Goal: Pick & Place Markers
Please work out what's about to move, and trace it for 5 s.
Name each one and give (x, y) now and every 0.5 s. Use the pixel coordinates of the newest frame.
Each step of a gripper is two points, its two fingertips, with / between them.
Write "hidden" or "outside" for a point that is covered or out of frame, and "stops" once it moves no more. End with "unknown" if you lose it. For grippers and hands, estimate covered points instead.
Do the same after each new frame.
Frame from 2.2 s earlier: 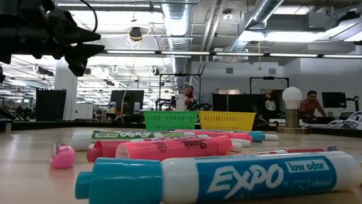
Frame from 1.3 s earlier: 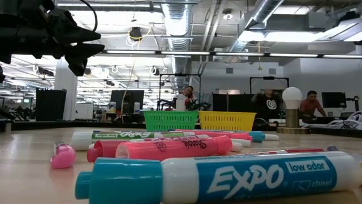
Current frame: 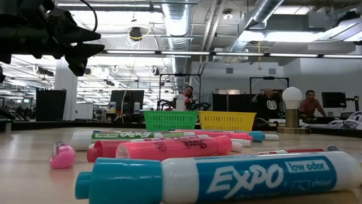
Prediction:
light teal marker: hidden hidden hidden hidden (226, 58) (224, 89) (221, 90) hidden hidden hidden hidden
robot's right gripper: outside outside outside outside (222, 73)/(222, 72) (217, 91)/(217, 91) (218, 101)/(218, 101) (218, 115)/(218, 114) (218, 115)/(217, 115) (220, 119)/(219, 119) (219, 119)/(218, 119)

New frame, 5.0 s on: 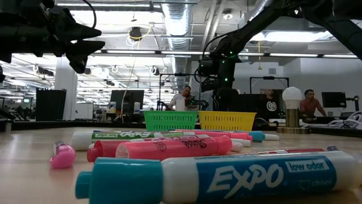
robot's right gripper: (219, 119)/(218, 119) (213, 94)/(212, 94) (219, 40)/(216, 46) outside/(242, 8) (274, 9)/(268, 19) (266, 62)/(260, 68) (248, 98)/(244, 101) (235, 101)/(232, 103) (233, 117)/(230, 118) (237, 132)/(235, 131) (237, 132)/(235, 131)

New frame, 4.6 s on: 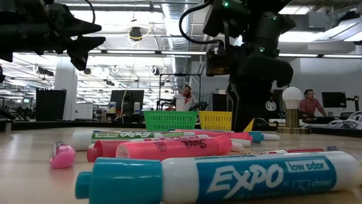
blue highlighter: (233, 136) (233, 136) (233, 136) (236, 136) (238, 137) (240, 135) (219, 54) hidden (217, 44) (219, 60) (220, 87)
thin orange and white marker: (214, 143) (214, 143) (214, 143) (214, 143) (215, 143) (221, 143) stops
robot's right gripper: (237, 132)/(235, 131) (237, 132)/(235, 131) (239, 132)/(236, 131) (250, 145)/(246, 144) (252, 150)/(250, 148) (249, 139)/(249, 139) (232, 55)/(232, 59) outside outside (230, 75)/(230, 76) (230, 93)/(230, 92)

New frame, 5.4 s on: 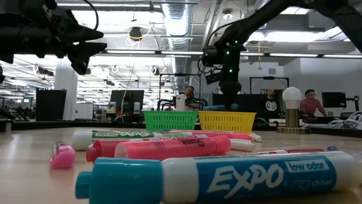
robot's left gripper: (108, 46)/(103, 36) (108, 46)/(103, 36) (108, 44)/(104, 35) (108, 41)/(103, 32) (106, 24)/(99, 13) outside outside outside outside outside outside
robot's right gripper: (227, 109)/(227, 109) (227, 119)/(226, 118) (227, 119)/(226, 119) (222, 103)/(222, 103) (216, 55)/(216, 58) (228, 43)/(228, 46) (248, 48)/(248, 52) (258, 19)/(257, 24) stops

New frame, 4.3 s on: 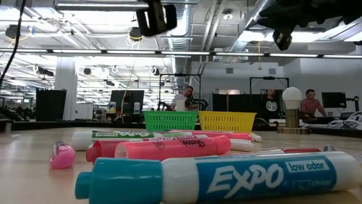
pink Sharpie highlighter: (173, 149) (173, 149) (173, 149) (173, 149) (173, 149) (173, 149) (173, 149) (173, 149) (174, 149) (256, 172) (233, 169)
teal Expo marker: (219, 179) (219, 179) (219, 179) (219, 179) (219, 179) (219, 179) (219, 179) (219, 179) (219, 179) (329, 197) (350, 200)
thin red and white marker: (268, 155) (268, 155) (268, 155) (268, 155) (268, 155) (268, 155) (268, 155) (268, 155) (268, 155) (320, 177) (321, 181)
magenta Expo marker: (147, 148) (147, 148) (147, 148) (147, 148) (147, 148) (147, 148) (147, 148) (147, 148) (147, 148) (136, 148) (131, 148)
pink pen: (63, 155) (63, 155) (63, 155) (63, 155) (63, 155) (63, 155) (63, 155) (63, 155) (63, 155) (57, 156) (55, 156)
robot's left gripper: outside outside outside outside (271, 20)/outside (249, 53)/(280, 24) (226, 128)/(257, 113) (205, 124)/(233, 111) (198, 135)/(226, 124) (193, 161)/(221, 154) (203, 113)/(228, 101)

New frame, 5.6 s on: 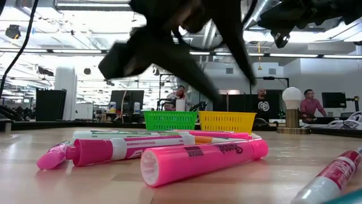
pink Sharpie highlighter: (203, 160) (203, 160) (209, 162) (208, 175) (191, 173) (189, 172) (198, 172) (206, 172) (206, 174) (192, 172) (188, 172)
thin red and white marker: (328, 181) (319, 180) (326, 181) stops
robot's left gripper: (220, 103)/(249, 85) (219, 117)/(249, 101) (225, 152)/(259, 139) (217, 189)/(252, 181) (175, 190)/(204, 188) (180, 188)/(209, 185) (192, 183)/(220, 179) (203, 185)/(233, 180) outside/(219, 201) outside (182, 202)/(200, 199)

